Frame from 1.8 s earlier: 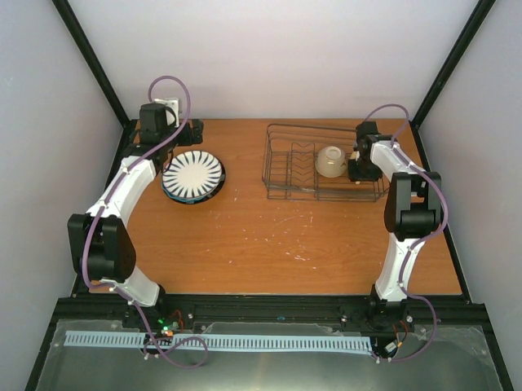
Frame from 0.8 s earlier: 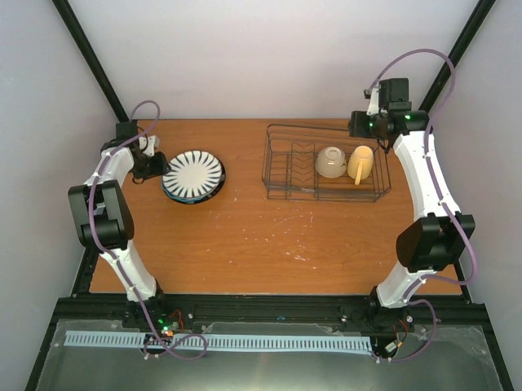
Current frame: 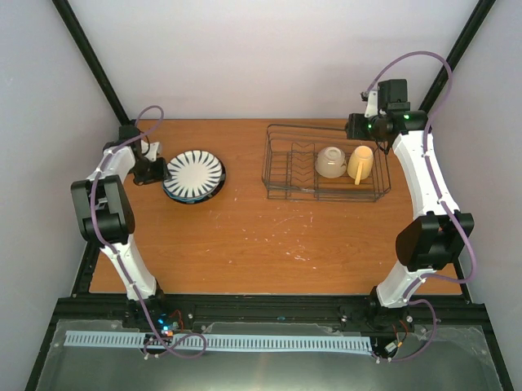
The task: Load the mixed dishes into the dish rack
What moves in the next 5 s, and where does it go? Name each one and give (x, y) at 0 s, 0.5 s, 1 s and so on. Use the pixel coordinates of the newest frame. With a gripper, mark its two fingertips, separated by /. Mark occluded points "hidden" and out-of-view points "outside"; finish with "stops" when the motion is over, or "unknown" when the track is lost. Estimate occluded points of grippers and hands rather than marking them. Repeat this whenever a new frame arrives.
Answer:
white striped plate: (193, 174) (197, 173) (195, 177) (193, 174) (202, 180) (198, 177) (196, 175) (197, 175) (202, 169) (204, 167) (208, 165)
robot's left gripper: (162, 180)/(171, 177) (167, 180)/(170, 179) (168, 178)/(168, 178) (164, 170)/(164, 170) (173, 174)/(173, 174) (171, 170)/(171, 170) (170, 166)/(170, 166) (173, 169)/(173, 169) (178, 162)/(178, 162) (182, 164)/(193, 163) (192, 159)/(192, 158)
robot's right gripper: (346, 129)/(364, 130) (346, 130)/(364, 131) (328, 123)/(346, 122) (250, 144)/(261, 141) (227, 164)/(236, 162) (217, 186)/(228, 183) (219, 182)/(231, 179) (218, 184)/(229, 183) (228, 173)/(230, 173) (224, 170)/(226, 170) (234, 168)/(235, 169)

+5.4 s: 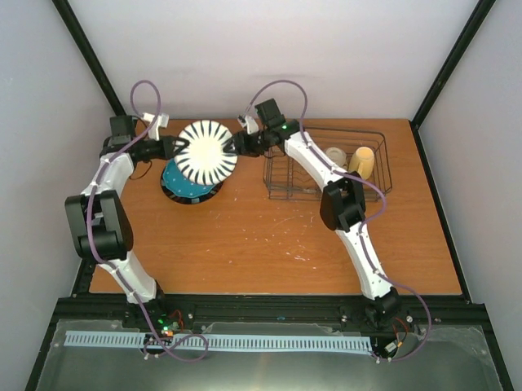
white striped plate: (206, 152) (207, 115) (266, 112) (298, 115) (306, 127) (302, 137) (303, 147) (304, 149) (305, 147) (302, 140) (302, 138)
robot's left gripper: (188, 142)/(189, 143) (185, 103)/(186, 104) (256, 98)/(257, 100) (288, 104)/(288, 106) (297, 115)/(298, 117) (295, 126)/(295, 128) (294, 135)/(296, 142) (294, 129)/(300, 156) (285, 114)/(297, 140) (162, 34)/(193, 42) (168, 127)/(181, 126)
robot's right gripper: (223, 151)/(233, 152) (238, 103)/(250, 102) (335, 105)/(352, 110) (368, 125)/(383, 133) (372, 124)/(387, 132) (375, 126)/(390, 134) stops

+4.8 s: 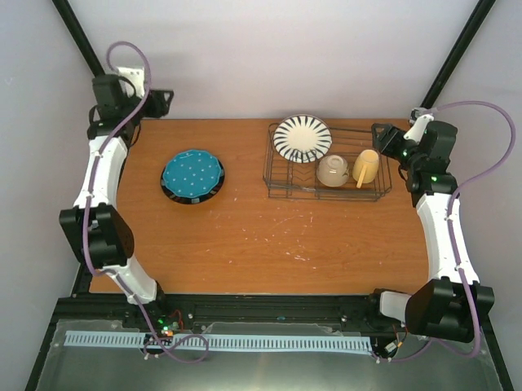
teal polka-dot plate: (192, 173) (192, 173) (193, 173) (194, 173) (197, 172) (199, 172) (202, 171) (206, 177) (208, 175) (211, 181) (200, 181)
robot's left gripper: (156, 93)/(172, 94) (161, 161)/(171, 159) (159, 186)/(169, 184) (164, 192)/(172, 189) (165, 189)/(172, 186) (167, 183)/(174, 182) (179, 187)/(182, 186) (181, 183)/(182, 183) (180, 170)/(180, 170) (182, 176)/(182, 176) (172, 171)/(172, 171)
robot's right gripper: (374, 126)/(391, 133) (374, 131)/(392, 137) (373, 133)/(391, 139) (373, 131)/(391, 136) (372, 131)/(389, 137) (370, 131)/(388, 137) (370, 132)/(388, 137) (365, 131)/(379, 134) (271, 146)/(279, 142) (229, 176)/(239, 171) (229, 174)/(240, 170)

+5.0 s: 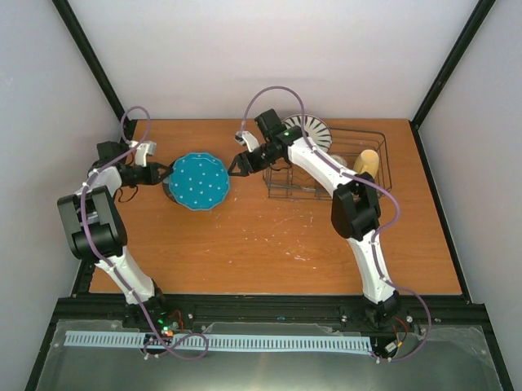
teal polka-dot plate: (199, 181) (199, 190) (194, 180) (193, 179) (193, 179) (195, 181) (197, 182) (201, 180) (208, 170) (209, 164) (210, 163)
robot's left gripper: (172, 170)/(172, 170) (176, 166)/(176, 166) (175, 160)/(175, 160) (172, 168)/(172, 168) (164, 172)/(169, 172) (173, 176)/(173, 176) (178, 176)/(178, 176) (183, 170)/(184, 170) (193, 159)/(193, 159) (192, 148)/(193, 149) (194, 151)/(202, 153)
robot's right gripper: (228, 175)/(239, 171) (217, 187)/(228, 183) (219, 182)/(231, 177) (215, 192)/(227, 188) (214, 189)/(227, 186) (215, 189)/(227, 186) (216, 188)/(229, 184) (217, 186)/(228, 184) (227, 176)/(232, 177) (229, 168)/(231, 169) (230, 168)/(233, 169)

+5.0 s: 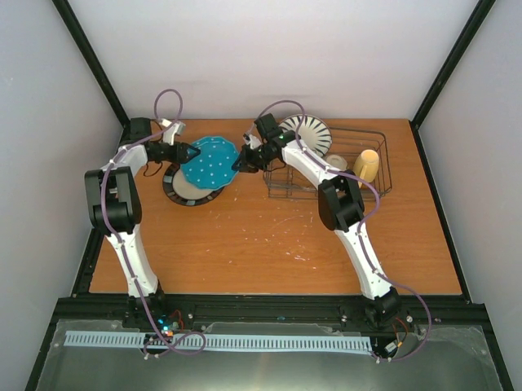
teal polka-dot plate: (210, 163) (205, 160) (220, 137) (257, 123) (300, 134) (306, 140) (308, 151) (303, 158) stops
robot's left gripper: (194, 151)/(201, 153) (193, 155)/(194, 155) (206, 125)/(208, 127) (238, 109)/(241, 114) (297, 119)/(297, 125) (301, 126)/(301, 132) (301, 136)/(302, 141) (297, 139)/(298, 150) (295, 126)/(301, 153) (242, 54)/(265, 77) (159, 136)/(167, 137)
robot's right gripper: (230, 168)/(233, 169) (225, 162)/(228, 163) (233, 134)/(243, 136) (351, 82)/(369, 84) (382, 127)/(400, 132) (395, 132)/(411, 139) (392, 131)/(408, 138) (390, 131)/(405, 138) (389, 131)/(406, 138) (389, 128)/(406, 136) (384, 129)/(401, 135)

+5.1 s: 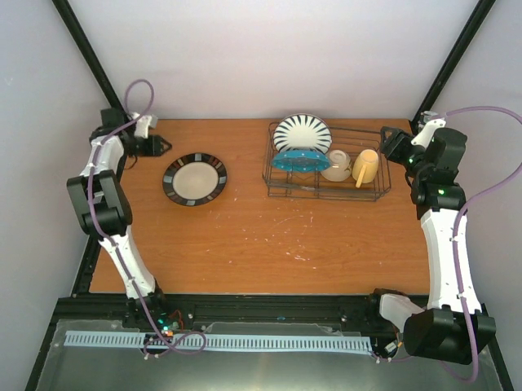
dark-rimmed beige plate: (194, 179) (194, 179) (194, 179) (193, 173) (192, 166) (223, 148) (253, 135) (281, 143) (305, 158) (304, 164) (307, 173)
robot's left gripper: (163, 147)/(170, 147) (166, 181)/(174, 180) (162, 183)/(171, 182) (171, 176)/(171, 176) (165, 159)/(165, 159) (163, 140)/(163, 140) (224, 118)/(224, 118) (259, 132)/(259, 132) (285, 141)/(285, 142) (289, 147)/(289, 148) (292, 157)/(292, 159)
robot's right gripper: (384, 129)/(401, 135) (383, 130)/(401, 136) (383, 130)/(400, 136) (382, 129)/(399, 136) (376, 128)/(390, 134) (311, 124)/(322, 123) (305, 123)/(315, 123) (367, 108)/(377, 115) (376, 115)/(385, 122) (381, 115)/(391, 122) (381, 116)/(391, 124)

